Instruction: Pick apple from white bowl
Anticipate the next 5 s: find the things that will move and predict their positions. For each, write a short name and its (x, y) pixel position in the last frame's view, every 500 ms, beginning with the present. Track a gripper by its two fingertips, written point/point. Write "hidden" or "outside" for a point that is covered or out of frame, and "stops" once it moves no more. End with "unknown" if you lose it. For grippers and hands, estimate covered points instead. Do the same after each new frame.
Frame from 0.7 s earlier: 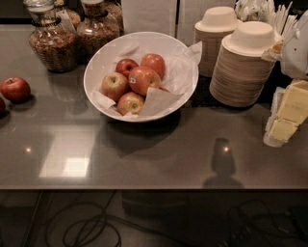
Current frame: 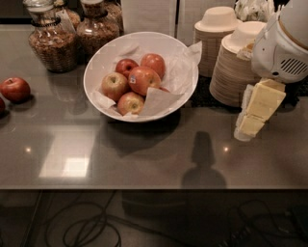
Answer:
robot gripper with yellow fingers: (242, 138)/(239, 56) (205, 130)/(202, 52) (174, 116)/(173, 38) (173, 114)/(174, 37) (166, 102)/(171, 28) (156, 89)/(166, 21) (150, 84)/(164, 22) (147, 88)/(161, 29) (145, 91)/(159, 36) (143, 92)/(156, 43) (141, 89)/(150, 51)

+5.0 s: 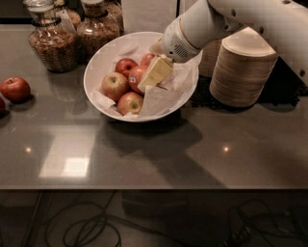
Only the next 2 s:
red apple with sticker: (144, 80) (150, 71) (151, 69) (150, 64) (147, 45)
robot gripper with yellow fingers: (141, 89)/(150, 51) (142, 85)/(147, 55) (142, 83)/(146, 57) (140, 76)/(144, 51) (139, 58)/(141, 32)

